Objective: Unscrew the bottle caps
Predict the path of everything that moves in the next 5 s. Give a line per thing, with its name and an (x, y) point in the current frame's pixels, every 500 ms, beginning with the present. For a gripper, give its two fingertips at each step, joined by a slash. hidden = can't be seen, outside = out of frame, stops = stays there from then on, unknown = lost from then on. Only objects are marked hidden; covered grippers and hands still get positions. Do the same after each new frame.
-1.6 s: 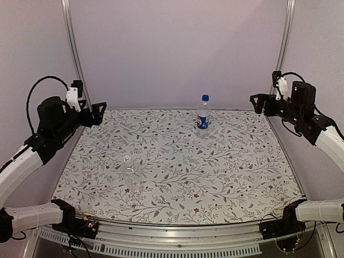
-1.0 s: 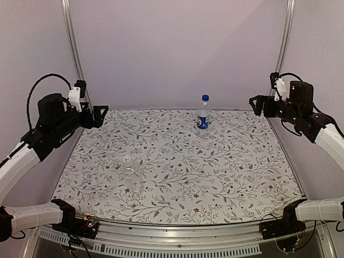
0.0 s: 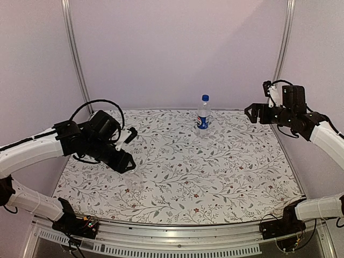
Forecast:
clear plastic bottle: (132, 176) (155, 159) (178, 141) (186, 136) (190, 134) (191, 134) (189, 138) (187, 140) (187, 137) (190, 131) (193, 134)
white bottle cap: (127, 160) (145, 141) (163, 122) (170, 116) (175, 115) (178, 113) (178, 112) (176, 113) (177, 109) (176, 107) (180, 109)
robot's left gripper: (126, 162)/(135, 168) (129, 156)/(134, 159) (161, 121)/(164, 125) (176, 117)/(179, 120) (178, 116)/(181, 119) (175, 108)/(179, 120) (179, 106)/(176, 117) (184, 110)/(181, 116) (184, 103)/(186, 106) (178, 104)/(184, 104) (174, 95)/(183, 102)
robot's right gripper: (245, 111)/(263, 111) (242, 113)/(258, 113) (205, 134)/(215, 119) (188, 147)/(194, 128) (187, 146)/(191, 131) (185, 148)/(188, 136) (184, 148)/(183, 137) (183, 150)/(180, 141) (182, 142)/(183, 134) (183, 138)/(188, 129) (187, 144)/(188, 133)

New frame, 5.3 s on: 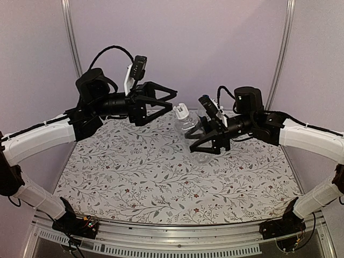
clear plastic bottle: (193, 137) (192, 139) (190, 137) (190, 129) (193, 125) (192, 130) (191, 138) (191, 138) (191, 133) (190, 127) (192, 130)
white bottle cap: (181, 111) (181, 112) (178, 110) (175, 103) (178, 102) (178, 105) (179, 113) (178, 113) (177, 108) (175, 103) (178, 106)
robot's left gripper: (175, 93)/(171, 106) (187, 103)/(180, 114) (187, 105)/(185, 110) (179, 97)/(184, 98) (174, 98)/(189, 100) (166, 94)/(173, 100) (184, 102)/(180, 113) (188, 107)/(183, 115) (186, 105)/(185, 109) (178, 98)/(184, 98) (172, 97)/(186, 97)
robot's right gripper: (191, 148)/(186, 136) (191, 150)/(183, 140) (187, 148)/(182, 139) (184, 135)/(187, 124) (187, 133)/(191, 123) (188, 140)/(188, 129) (189, 149)/(184, 138) (189, 150)/(183, 139) (187, 146)/(183, 136) (184, 135)/(187, 125) (186, 137)/(189, 127)

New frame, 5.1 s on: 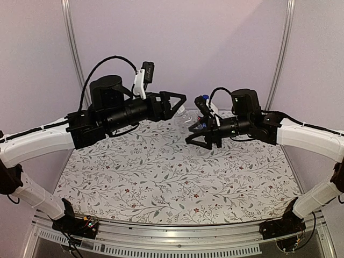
clear plastic bottle: (192, 131) (192, 138) (192, 143) (192, 144) (192, 144) (191, 136) (190, 129) (191, 125) (191, 127) (190, 132) (191, 138)
white bottle cap: (179, 108) (179, 114) (179, 118) (179, 119) (178, 118) (177, 110) (176, 103) (176, 100) (178, 103) (179, 107) (179, 112)
robot's left gripper: (169, 97)/(185, 97) (167, 92)/(170, 104) (184, 103)/(177, 118) (185, 107)/(178, 118) (188, 112)/(182, 122) (187, 113)/(184, 119) (180, 98)/(184, 100) (180, 97)/(185, 97) (179, 98)/(192, 101) (173, 93)/(174, 104) (185, 105)/(178, 117)
robot's right gripper: (187, 140)/(190, 130) (190, 150)/(186, 139) (192, 154)/(184, 144) (192, 155)/(183, 145) (192, 155)/(183, 145) (189, 153)/(183, 143) (185, 136)/(187, 125) (185, 134)/(189, 123) (185, 135)/(186, 124) (188, 143)/(184, 132) (190, 150)/(183, 139)

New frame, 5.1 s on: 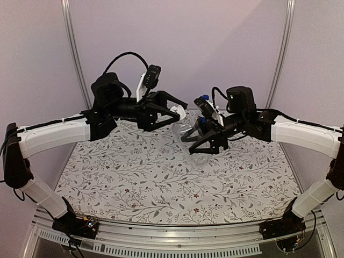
clear plastic bottle: (191, 139) (190, 136) (188, 132) (187, 127) (188, 126) (188, 126) (188, 127) (190, 134) (190, 139) (188, 140) (186, 133)
white bottle cap: (178, 112) (177, 110) (175, 107) (172, 103) (173, 102) (175, 101) (177, 101) (178, 108) (178, 112) (177, 113) (173, 106)
robot's left gripper: (185, 106)/(179, 116) (183, 108)/(181, 112) (179, 99)/(182, 101) (174, 100)/(180, 100) (176, 98)/(181, 99) (177, 99)/(184, 99) (177, 100)/(192, 104) (167, 89)/(173, 102) (183, 99)/(175, 116) (185, 108)/(179, 118) (181, 104)/(180, 109)
robot's right gripper: (190, 150)/(183, 140) (189, 150)/(182, 140) (183, 136)/(184, 126) (182, 135)/(185, 126) (182, 135)/(184, 125) (183, 136)/(184, 127) (183, 137)/(183, 127) (187, 146)/(182, 135) (189, 152)/(180, 142) (189, 154)/(180, 144) (183, 148)/(179, 138)

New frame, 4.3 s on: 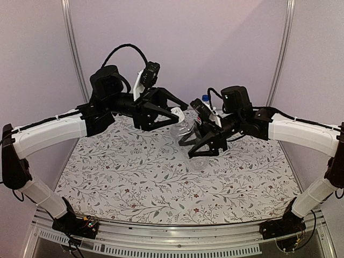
clear plastic bottle: (189, 142) (187, 135) (184, 128) (186, 122) (189, 128) (193, 127) (194, 129) (194, 131) (194, 132) (194, 133) (191, 136)
white bottle cap: (178, 115) (174, 109) (170, 102) (167, 99) (148, 94) (137, 114) (144, 141) (144, 154) stops
robot's left gripper: (186, 106)/(178, 118) (183, 108)/(180, 114) (174, 94)/(179, 96) (169, 94)/(175, 93) (151, 88)/(157, 88) (136, 110)/(141, 110) (143, 137)/(149, 137) (145, 149)/(150, 150) (144, 151)/(152, 153) (142, 130)/(155, 132) (155, 106)/(159, 114)
robot's right gripper: (189, 154)/(180, 144) (186, 153)/(179, 143) (179, 135)/(181, 125) (180, 130)/(185, 122) (182, 136)/(187, 127) (187, 136)/(190, 125) (188, 138)/(190, 127) (188, 140)/(190, 128) (188, 141)/(191, 130) (188, 143)/(191, 132) (186, 147)/(187, 136)

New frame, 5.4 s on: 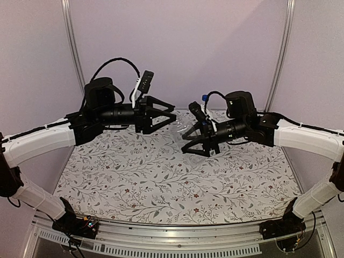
clear plastic bottle: (189, 140) (188, 141) (188, 141) (185, 140) (170, 137) (165, 136) (160, 135) stops
robot's left gripper: (173, 109)/(176, 118) (179, 117)/(181, 125) (181, 119)/(182, 124) (177, 118)/(179, 123) (162, 114)/(166, 118) (160, 115)/(165, 118) (156, 119)/(161, 121) (155, 116)/(160, 118) (155, 120)/(161, 123) (149, 117)/(166, 123) (140, 102)/(159, 106)
robot's right gripper: (182, 150)/(183, 138) (182, 151)/(182, 139) (182, 152)/(182, 140) (181, 152)/(184, 136) (197, 142)/(207, 130) (221, 135)/(233, 127) (213, 139)/(229, 131) (204, 142)/(220, 132) (203, 134)/(220, 124) (203, 125)/(221, 116) (202, 94)/(222, 90)

